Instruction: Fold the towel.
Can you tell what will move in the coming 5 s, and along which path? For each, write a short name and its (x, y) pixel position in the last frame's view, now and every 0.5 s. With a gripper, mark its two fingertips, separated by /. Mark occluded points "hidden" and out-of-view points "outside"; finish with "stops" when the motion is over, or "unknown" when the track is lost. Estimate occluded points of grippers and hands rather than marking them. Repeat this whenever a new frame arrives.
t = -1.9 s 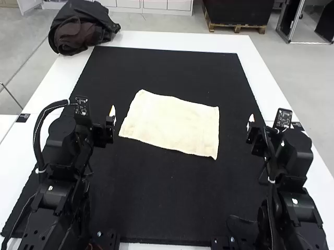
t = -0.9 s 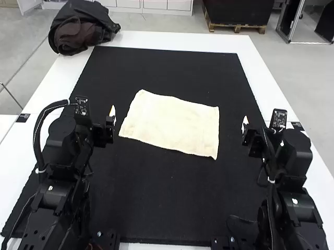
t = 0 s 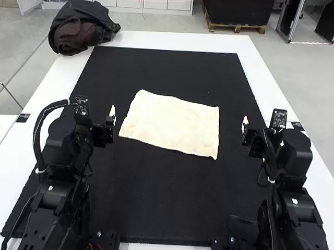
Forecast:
robot's left gripper: (87, 106)/(113, 108) (62, 65)/(95, 65) (79, 17)/(109, 20) (89, 74)/(112, 73) (108, 89)/(127, 91) (117, 92)/(134, 96) (124, 89)/(140, 94) (129, 92)/(145, 97) (130, 93)/(145, 98) (128, 85)/(143, 90) (128, 94)/(143, 98)
robot's right gripper: (247, 117)/(273, 118) (264, 87)/(296, 86) (267, 37)/(298, 38) (258, 76)/(283, 80) (245, 97)/(267, 97) (226, 102)/(244, 106) (214, 103)/(230, 107) (211, 105)/(227, 110) (209, 104)/(224, 109) (207, 109)/(222, 113) (207, 107)/(222, 110)

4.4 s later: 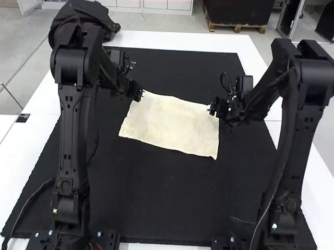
cream towel: (172, 124) (172, 124) (172, 124) (171, 124) (171, 124) (170, 122) (170, 125) (169, 130) (168, 133) stops
robot's left gripper: (128, 87)/(144, 92) (128, 91)/(143, 96) (135, 96)/(139, 97) (138, 96)/(138, 96) (135, 90)/(135, 90) (133, 90)/(133, 90) (126, 92)/(126, 92) (122, 100)/(122, 100) (121, 116)/(121, 116) (110, 119)/(127, 123) (95, 117)/(114, 117)
robot's right gripper: (207, 107)/(222, 112) (207, 107)/(222, 110) (214, 110)/(220, 111) (218, 110)/(218, 110) (219, 112)/(219, 112) (222, 103)/(222, 103) (221, 105)/(221, 105) (216, 111)/(216, 111) (216, 130)/(216, 130) (214, 129)/(222, 131) (211, 132)/(226, 135)

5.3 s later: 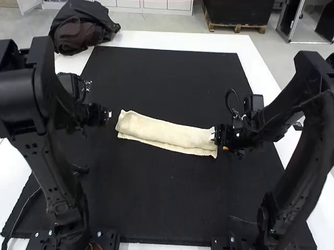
cream towel: (167, 135) (168, 135) (168, 135) (168, 135) (166, 133) (159, 130) (152, 129) (146, 129) (144, 129) stops
robot's left gripper: (91, 113)/(110, 112) (90, 109)/(110, 108) (90, 109)/(110, 107) (90, 110)/(110, 108) (90, 108)/(110, 106) (90, 115)/(110, 112) (90, 116)/(110, 113) (88, 119)/(108, 116) (88, 120)/(108, 118) (87, 119)/(108, 116) (87, 117)/(108, 114)
robot's right gripper: (210, 138)/(224, 141) (211, 138)/(222, 140) (212, 138)/(212, 138) (211, 137)/(211, 137) (208, 118)/(209, 118) (180, 107)/(180, 107) (157, 113)/(157, 113) (141, 111)/(141, 111) (134, 110)/(134, 110) (125, 102)/(134, 102) (133, 102)/(133, 102)

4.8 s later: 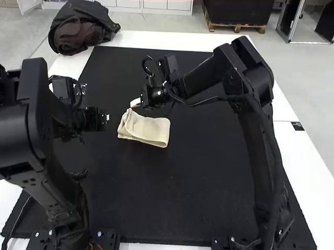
robot's left gripper: (87, 117)/(108, 115) (87, 117)/(107, 114) (86, 112)/(107, 110) (85, 110)/(106, 107) (85, 108)/(106, 105) (76, 70)/(100, 67) (72, 16)/(101, 17) (49, 5)/(88, 11) (34, 15)/(77, 20) (57, 69)/(88, 70) (75, 106)/(103, 107)
robot's right gripper: (130, 102)/(130, 102) (133, 104)/(133, 104) (134, 113)/(134, 113) (133, 120)/(133, 120) (135, 95)/(135, 95) (158, 14)/(158, 14) outside outside outside (266, 86)/(296, 92) (253, 115)/(281, 118)

